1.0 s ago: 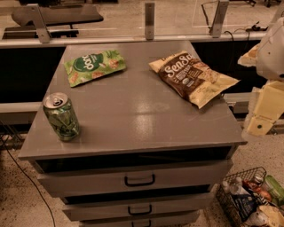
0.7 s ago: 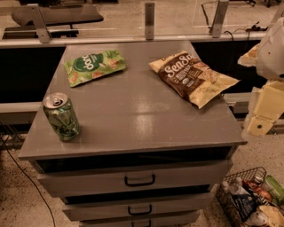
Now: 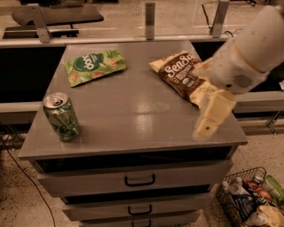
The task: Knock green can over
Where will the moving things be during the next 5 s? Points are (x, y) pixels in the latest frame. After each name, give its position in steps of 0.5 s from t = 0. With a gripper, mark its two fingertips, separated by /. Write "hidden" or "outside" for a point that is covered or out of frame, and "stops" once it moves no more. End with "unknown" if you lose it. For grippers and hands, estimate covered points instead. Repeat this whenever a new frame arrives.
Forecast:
green soda can: (62, 117) (62, 117) (62, 117) (62, 117) (62, 117) (62, 117) (62, 117) (62, 117) (62, 116) (68, 108) (80, 96)
robot gripper: (198, 137)/(194, 71) (157, 135)/(154, 75) (134, 132)/(134, 73) (121, 135)/(123, 77) (108, 139)/(112, 81) (94, 143)/(100, 85) (77, 146)/(87, 89) (62, 144)/(73, 95) (48, 132)/(58, 104) (58, 122)/(64, 103) (72, 108)/(77, 90)

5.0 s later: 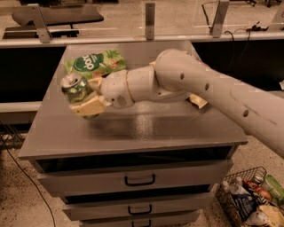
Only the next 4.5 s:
green soda can: (80, 96) (97, 89) (108, 91) (113, 95) (112, 99) (105, 105) (99, 109) stops
robot gripper: (72, 108)/(77, 90) (89, 102)/(93, 85) (103, 103)/(104, 86) (110, 108)/(110, 90) (110, 114)/(110, 96) (109, 122)/(108, 98) (109, 125)/(109, 88) (111, 123)/(113, 78) (120, 118)/(124, 66) (140, 117)/(148, 53)

